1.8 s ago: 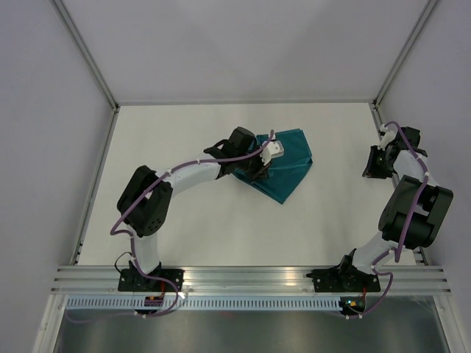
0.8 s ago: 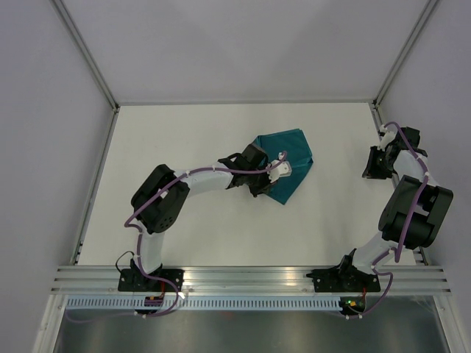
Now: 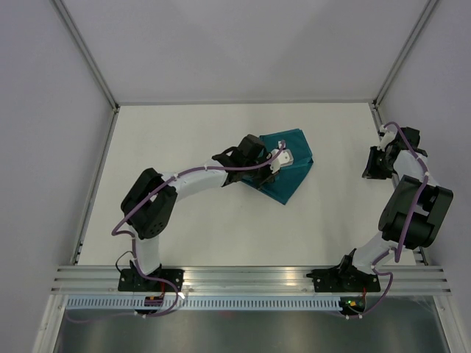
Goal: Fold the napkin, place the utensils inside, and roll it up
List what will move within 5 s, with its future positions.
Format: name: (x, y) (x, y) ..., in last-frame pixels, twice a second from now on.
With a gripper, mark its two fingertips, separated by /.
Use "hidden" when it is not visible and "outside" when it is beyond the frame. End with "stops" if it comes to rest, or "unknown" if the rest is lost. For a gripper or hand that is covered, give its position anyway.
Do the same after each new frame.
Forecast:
teal cloth napkin: (275, 165) (275, 165) (275, 165) (275, 165) (275, 165) (273, 164) (267, 161) (260, 157) (257, 157) stops
robot's left gripper: (275, 181)/(275, 181) (279, 177)/(279, 177) (280, 189)/(280, 189) (278, 186)/(282, 196) (235, 124)/(241, 127) (231, 156)/(234, 157) (231, 164)/(233, 165) (227, 174)/(229, 174) (222, 178)/(224, 179) (205, 167)/(211, 169) (197, 154)/(205, 156)
robot's right gripper: (364, 175)/(367, 176) (364, 175)/(367, 176) (364, 176)/(367, 176) (363, 176)/(366, 176) (322, 176)/(326, 176) (306, 177)/(309, 176) (298, 167)/(301, 166) (291, 158)/(294, 157) (287, 156)/(290, 155) (293, 161)/(301, 157) (267, 169)/(273, 159)

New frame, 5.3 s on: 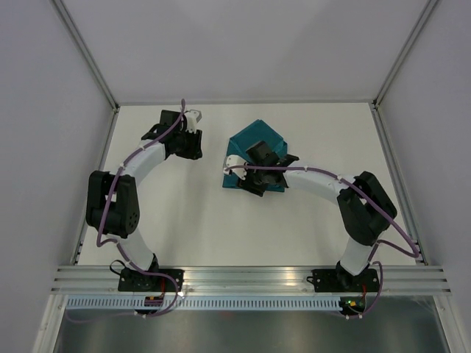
teal cloth napkin: (255, 158) (255, 158) (255, 158) (255, 157) (255, 156) (255, 158) (256, 167) (259, 175) (262, 179) stops
robot's left gripper: (194, 153)/(201, 155) (189, 151)/(197, 153) (190, 150)/(198, 152) (190, 150)/(198, 152) (191, 148)/(199, 150) (194, 148)/(201, 151) (209, 164)/(216, 170) (225, 176)/(231, 188) (241, 192)/(245, 212) (251, 196)/(251, 209) (255, 198)/(254, 205)
robot's right gripper: (251, 190)/(254, 178) (253, 192)/(256, 179) (255, 189)/(258, 176) (255, 187)/(257, 176) (255, 186)/(255, 182) (255, 186)/(255, 185) (256, 196)/(256, 196) (259, 205)/(259, 205) stops

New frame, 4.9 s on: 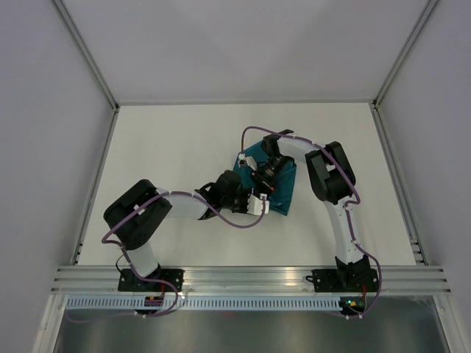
teal cloth napkin: (262, 179) (263, 179) (257, 177) (255, 182) stops
robot's left gripper: (255, 197)/(254, 205) (255, 204)/(255, 204) (254, 207)/(254, 207) (253, 213)/(253, 213) (252, 213)/(252, 213) (252, 213)/(252, 213) (251, 213)/(251, 213) (252, 213)/(252, 213) (251, 213)/(251, 213) (249, 205)/(250, 207) (234, 178)/(236, 180)
robot's right gripper: (259, 205)/(259, 204) (259, 205)/(260, 204) (261, 203)/(264, 198) (274, 186)/(278, 180) (279, 184)/(283, 175) (263, 204)/(265, 192) (258, 212)/(258, 200) (257, 216)/(257, 204) (255, 213)/(255, 210) stops

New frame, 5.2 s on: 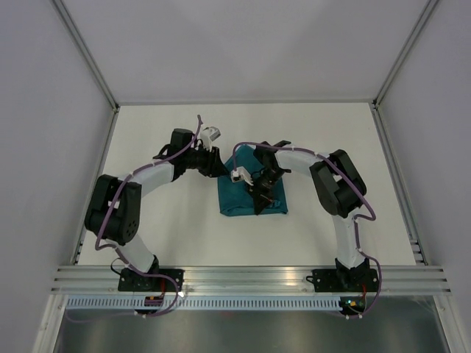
robot's left gripper: (225, 170)/(228, 172) (213, 158)/(221, 165) (233, 180)/(238, 193) (247, 204)/(249, 219) (253, 202)/(255, 215) (256, 210)/(256, 212) (256, 213)/(256, 213) (254, 215)/(254, 215) stops
robot's right gripper: (256, 213)/(256, 212) (255, 213)/(255, 212) (255, 213)/(255, 213) (255, 213)/(255, 213) (255, 213)/(255, 213) (257, 212)/(257, 212) (257, 214)/(258, 211) (261, 201)/(263, 195) (268, 189)/(271, 181) (264, 209)/(265, 196) (256, 217)/(256, 204)

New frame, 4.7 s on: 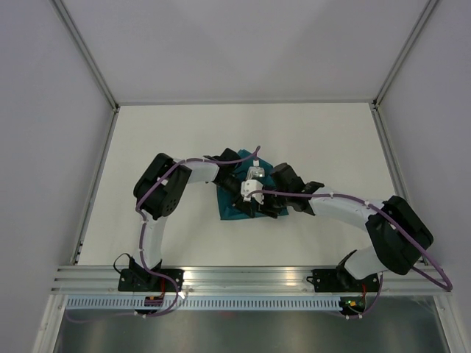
robot's left gripper: (254, 216)/(254, 216) (254, 216)/(254, 216) (254, 217)/(254, 217) (251, 211)/(253, 213) (235, 179)/(238, 181) (221, 155)/(226, 159) (213, 156)/(220, 162) (228, 189)/(231, 200) (244, 212)/(244, 225) (249, 206)/(250, 219) (252, 206)/(254, 218)
robot's right gripper: (259, 212)/(260, 199) (255, 219)/(254, 207) (256, 216)/(255, 212) (255, 217)/(255, 215) (255, 217)/(255, 216) (254, 216)/(254, 214) (254, 215)/(254, 214) (253, 214)/(253, 214) (253, 214)/(254, 213) stops

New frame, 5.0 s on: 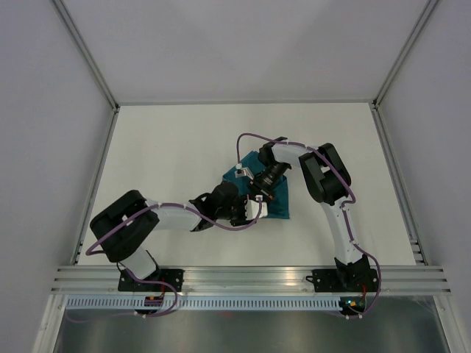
robot's left gripper: (252, 206)/(254, 218) (256, 212)/(257, 216) (258, 218)/(258, 219) (255, 221)/(255, 221) (256, 221)/(256, 221) (256, 223)/(256, 223) (256, 224)/(256, 224) (256, 224)/(256, 224) (254, 221)/(255, 222) (247, 195)/(249, 197) (219, 157)/(224, 159)
robot's right gripper: (257, 216)/(257, 215) (257, 216)/(257, 215) (259, 219)/(260, 216) (267, 202)/(269, 198) (270, 189)/(273, 179) (262, 212)/(264, 199) (258, 223)/(257, 210) (258, 227)/(257, 216) (256, 223)/(256, 221) stops

